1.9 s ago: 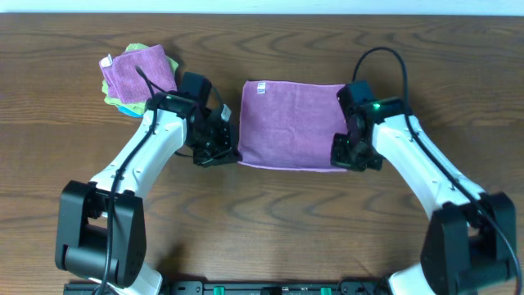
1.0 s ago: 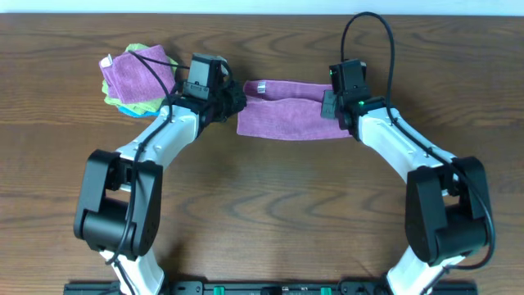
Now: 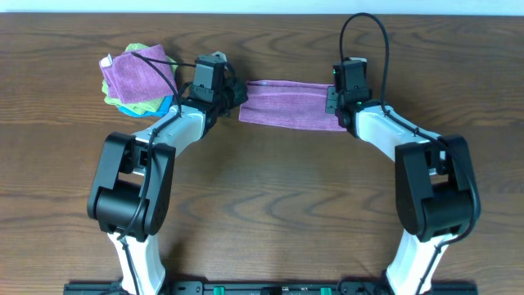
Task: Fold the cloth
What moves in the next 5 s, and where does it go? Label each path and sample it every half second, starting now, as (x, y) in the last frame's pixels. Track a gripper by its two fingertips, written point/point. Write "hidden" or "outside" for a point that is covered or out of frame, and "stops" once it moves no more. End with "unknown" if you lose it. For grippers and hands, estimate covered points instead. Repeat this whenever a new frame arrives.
purple cloth: (293, 106) (296, 104) (298, 103) (299, 102) (298, 103) (296, 103) (294, 103) (279, 101) (268, 100) stops
robot's left gripper: (240, 91)/(250, 86) (231, 83)/(249, 74) (258, 83)/(264, 81) (263, 103)/(263, 103) (262, 104)/(263, 104) (262, 104)/(263, 104) (262, 105)/(263, 104) (263, 105)/(263, 104) (256, 103)/(256, 103) (237, 82)/(238, 82) (227, 81)/(227, 80)
robot's right gripper: (341, 94)/(353, 95) (344, 91)/(369, 94) (344, 95)/(370, 106) (355, 100)/(380, 120) (344, 102)/(364, 120) (335, 101)/(344, 109) (330, 104)/(330, 104) (292, 86)/(292, 86) (270, 89)/(270, 89) (251, 89)/(261, 91) (234, 83)/(246, 85)

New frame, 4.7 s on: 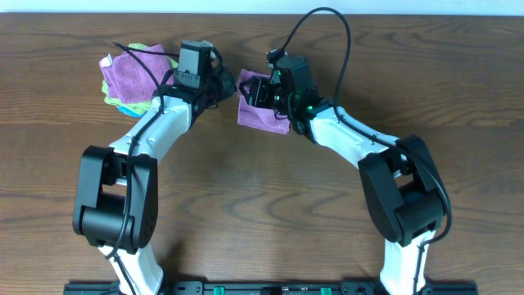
purple cloth: (264, 102) (264, 102) (264, 102) (264, 102) (264, 102) (266, 102) (267, 102) (234, 86) (177, 60) (143, 45) (142, 48)
robot's left gripper: (233, 82)/(234, 82) (223, 84)/(230, 81) (224, 116)/(248, 98) (244, 129)/(268, 111) (242, 128)/(265, 108) (248, 124)/(269, 105) (253, 122)/(269, 108) (267, 101)/(267, 100) (167, 12)/(168, 11) (146, 38)/(146, 38) (147, 36)/(148, 35)
robot's right gripper: (240, 85)/(252, 87) (241, 87)/(254, 90) (313, 106)/(348, 103) (367, 162)/(408, 161) (373, 187)/(414, 192) stops

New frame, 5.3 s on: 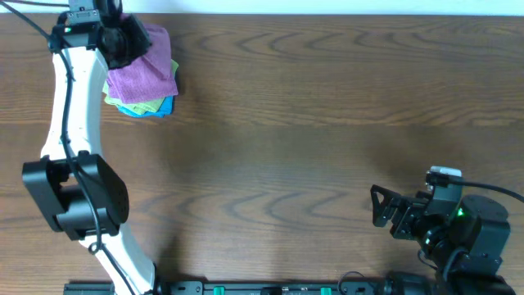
purple cloth: (142, 52) (141, 59) (140, 65) stops
robot's left gripper: (148, 47)/(149, 47) (138, 77)/(138, 77) (112, 92)/(138, 77) (103, 98)/(134, 79) (97, 89)/(130, 70) (105, 73)/(137, 54) (88, 97)/(131, 83) (95, 131)/(141, 124) (127, 153)/(170, 156) (151, 188)/(189, 195) (146, 195)/(185, 199)

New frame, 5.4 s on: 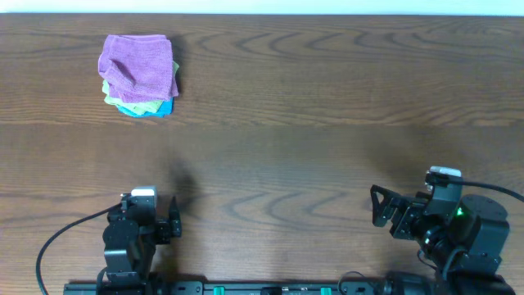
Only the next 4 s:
robot's right gripper: (373, 188)/(414, 194) (373, 188)/(414, 194) (374, 188)/(414, 194) (374, 192)/(417, 198) (358, 204)/(399, 201) (354, 208)/(395, 203) stops

